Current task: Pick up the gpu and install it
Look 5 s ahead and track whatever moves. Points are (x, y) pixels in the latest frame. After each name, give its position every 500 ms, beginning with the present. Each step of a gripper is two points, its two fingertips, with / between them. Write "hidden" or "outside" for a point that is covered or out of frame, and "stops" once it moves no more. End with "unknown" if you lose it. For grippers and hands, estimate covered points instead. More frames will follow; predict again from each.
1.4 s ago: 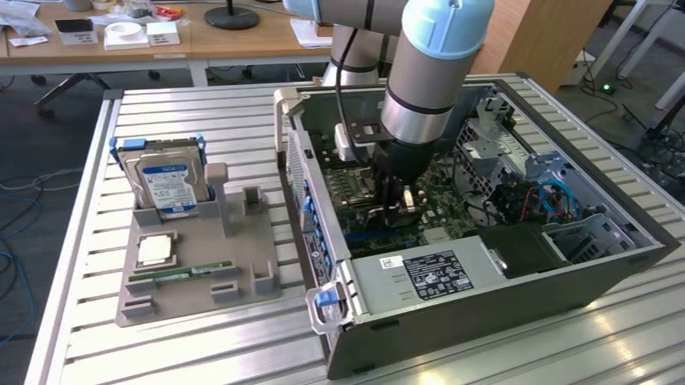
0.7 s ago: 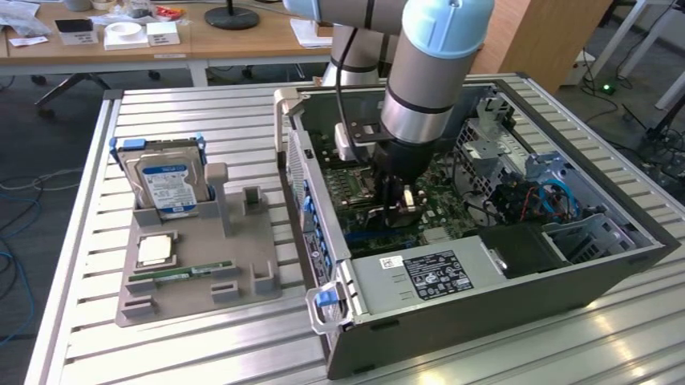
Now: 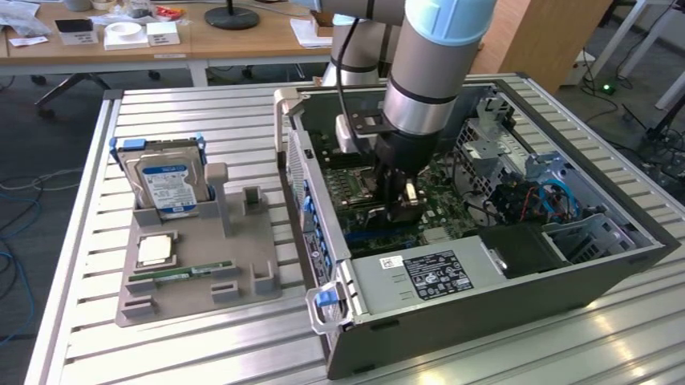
gripper: (380, 203)/(387, 225) (381, 198)/(389, 220) (382, 196)/(389, 218) (383, 191)/(391, 213) (383, 189)/(391, 211) (383, 189)/(391, 211) (384, 192)/(392, 214) (383, 196)/(391, 218) (382, 200)/(389, 222) stops

